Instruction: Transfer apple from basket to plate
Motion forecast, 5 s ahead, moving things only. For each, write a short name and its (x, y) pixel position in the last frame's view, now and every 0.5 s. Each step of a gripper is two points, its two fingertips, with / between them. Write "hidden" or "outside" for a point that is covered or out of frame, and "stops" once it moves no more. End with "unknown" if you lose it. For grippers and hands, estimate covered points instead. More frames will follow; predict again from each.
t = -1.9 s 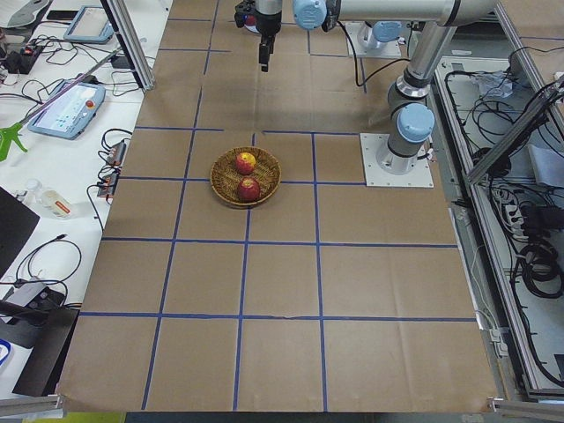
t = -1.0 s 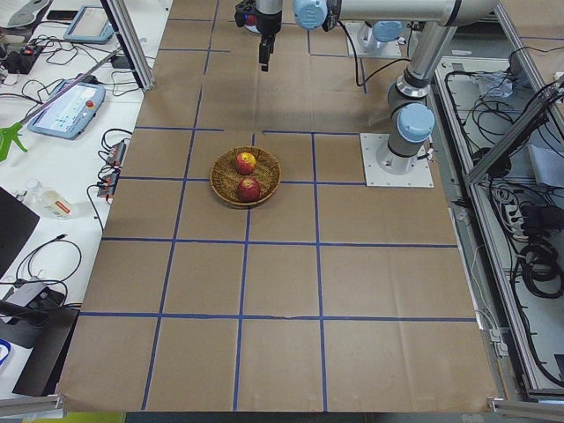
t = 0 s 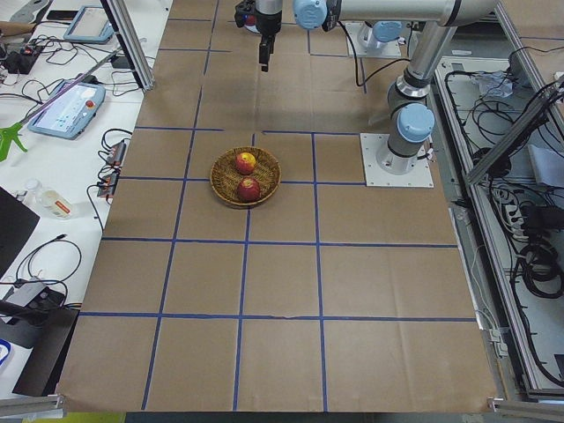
robot's left gripper: (265, 72)/(270, 55) (265, 71)/(270, 55) (265, 71)/(270, 55) (265, 72)/(269, 55) (263, 75)/(268, 58) (254, 96)/(261, 79) (257, 131)/(262, 112) (249, 144)/(255, 126) (235, 155)/(247, 139) (233, 162)/(248, 146) (241, 166)/(255, 150)

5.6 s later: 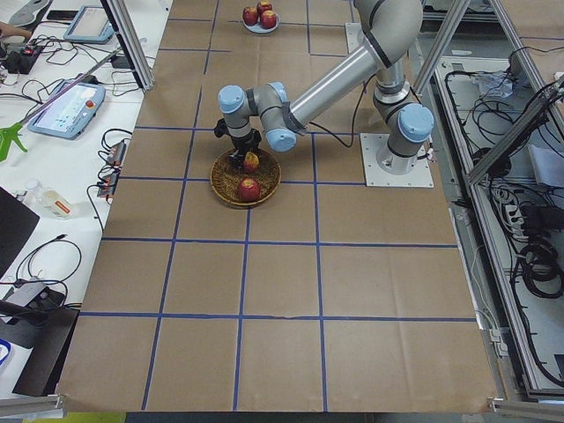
red and yellow apple: (248, 162) (245, 150) (241, 137) (241, 121) (244, 102) (246, 83) stops
robot's left gripper: (243, 169)/(256, 153) (245, 172)/(255, 159) (241, 162)/(248, 152) (237, 115)/(243, 105) (240, 88)/(244, 80) (245, 86)/(248, 78) (248, 88)/(251, 80) (250, 90)/(253, 82) (249, 90)/(254, 79) (244, 77)/(249, 64) (243, 68)/(249, 52)

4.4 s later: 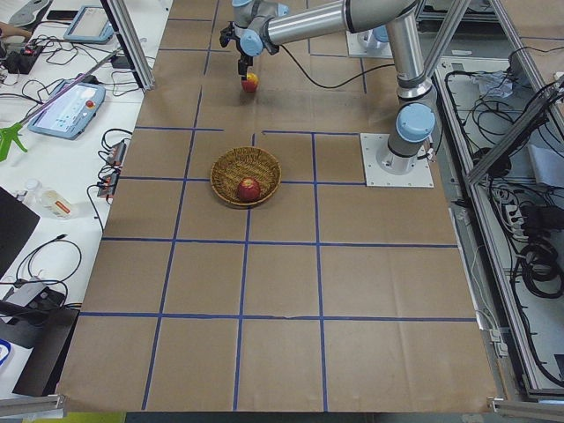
robot's left gripper: (245, 80)/(251, 67) (242, 69)/(248, 54) (249, 60)/(255, 43) (255, 66)/(261, 49) (254, 70)/(259, 52) (256, 75)/(260, 57) (257, 76)/(261, 58) stops
robot's right gripper: outside outside outside outside (257, 28)/(258, 15) (252, 64)/(254, 50) (248, 83)/(249, 69) (249, 90)/(250, 76) (251, 91)/(251, 78) (246, 82)/(246, 73) (246, 46)/(246, 37)

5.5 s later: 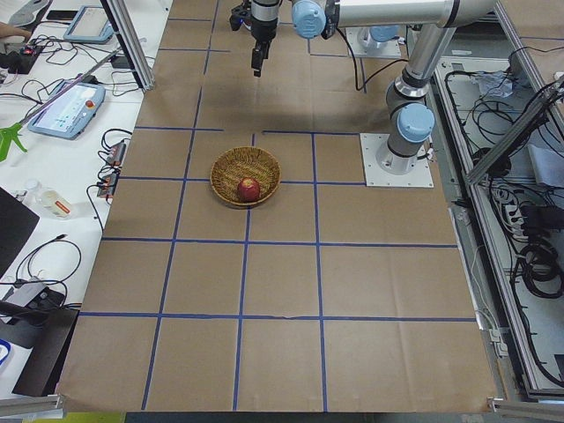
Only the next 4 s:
robot's right gripper: (251, 5)/outside outside (265, 2)/outside (264, 4)/outside (263, 7)/(262, 1) (261, 2)/outside outside outside outside

